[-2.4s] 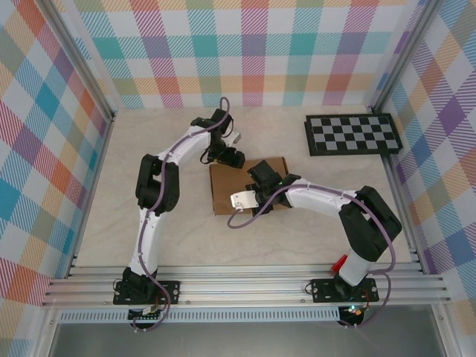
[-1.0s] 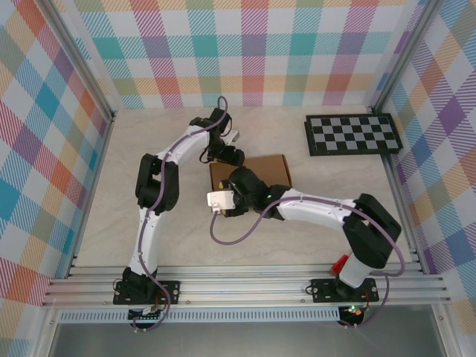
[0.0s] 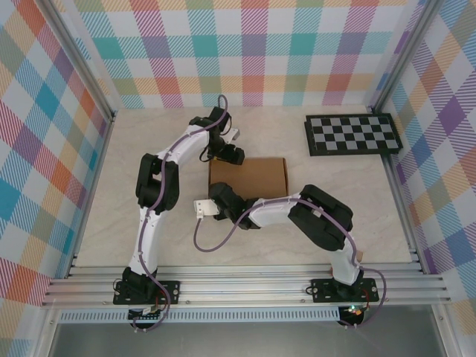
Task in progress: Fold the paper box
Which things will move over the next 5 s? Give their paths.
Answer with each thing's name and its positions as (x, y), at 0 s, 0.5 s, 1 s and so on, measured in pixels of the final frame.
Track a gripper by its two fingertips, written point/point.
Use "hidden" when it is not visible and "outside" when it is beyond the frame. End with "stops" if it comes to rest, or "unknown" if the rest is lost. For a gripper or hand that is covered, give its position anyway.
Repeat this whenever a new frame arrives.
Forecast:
brown cardboard box: (248, 183) (250, 181) (250, 183) (250, 183) (251, 182) (254, 178) (257, 175) (259, 174) (260, 171) stops
robot's left gripper: (223, 160)/(240, 165) (222, 162)/(239, 165) (211, 163)/(233, 164) (191, 212)/(215, 214) (205, 207)/(226, 212) (211, 202)/(232, 206) (218, 206)/(232, 206) (222, 201)/(231, 198) (222, 183)/(230, 177) (208, 175)/(224, 172) (218, 126)/(236, 130)
robot's right gripper: (216, 203)/(214, 187) (231, 190)/(237, 171) (287, 195)/(307, 180) (301, 190)/(317, 182) (285, 200)/(295, 191) (280, 197)/(289, 185) (287, 179)/(296, 173) (293, 167)/(300, 164) (294, 170)/(303, 169) (292, 172)/(306, 166) (296, 187)/(298, 168)

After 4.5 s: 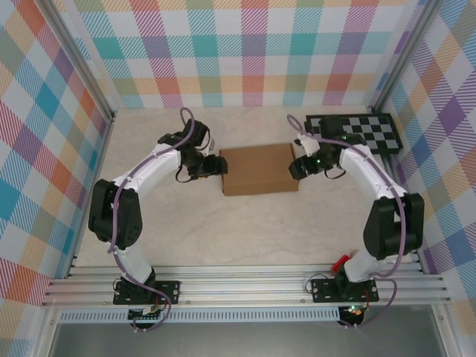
robot's left gripper: (207, 175)/(224, 172) (218, 126)/(237, 130) (232, 133)/(249, 134) (249, 144)/(260, 144) (247, 143)/(256, 143) (246, 146)/(254, 144) stops
robot's right gripper: (292, 173)/(306, 166) (296, 187)/(298, 168) (293, 176)/(290, 156) (279, 174)/(273, 161) (276, 168)/(272, 158) (283, 159)/(288, 146) (295, 166)/(295, 166) (294, 169)/(294, 169) (292, 162)/(292, 162) (288, 158)/(288, 158) (294, 164)/(294, 164)

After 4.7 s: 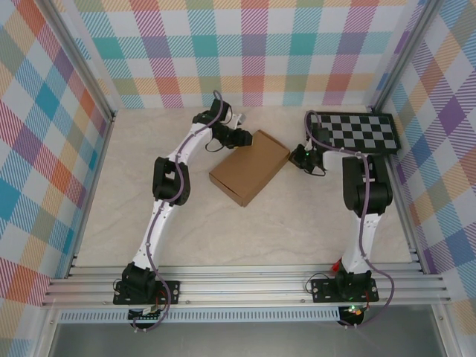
robot's left gripper: (246, 147)/(253, 146) (240, 150)/(251, 147) (211, 175)/(225, 170) (218, 180)/(231, 174) (225, 182)/(235, 176) (223, 183)/(234, 176) (223, 183)/(234, 176) (223, 183)/(234, 176) (224, 181)/(234, 175) (223, 176)/(234, 171) (200, 175)/(217, 168)
robot's right gripper: (289, 159)/(289, 159) (299, 172)/(299, 172) (273, 200)/(273, 200) (261, 210)/(261, 210) (260, 207)/(260, 207) (273, 197)/(273, 197) (271, 213)/(271, 213) (261, 213)/(261, 214) (257, 211)/(257, 211) (260, 205)/(261, 207) (282, 163)/(295, 163)

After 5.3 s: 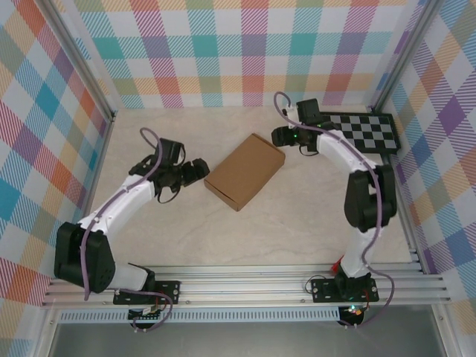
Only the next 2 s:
brown cardboard box: (245, 172) (250, 168) (250, 150) stops
robot's left gripper: (187, 182)/(206, 172) (218, 188)/(235, 178) (212, 149)/(228, 140) (189, 149)/(209, 142) (146, 197)/(171, 192)
robot's right gripper: (274, 138)/(289, 135) (268, 149)/(281, 149) (268, 149)/(280, 152) (286, 132)/(303, 134) (322, 194)/(347, 198)

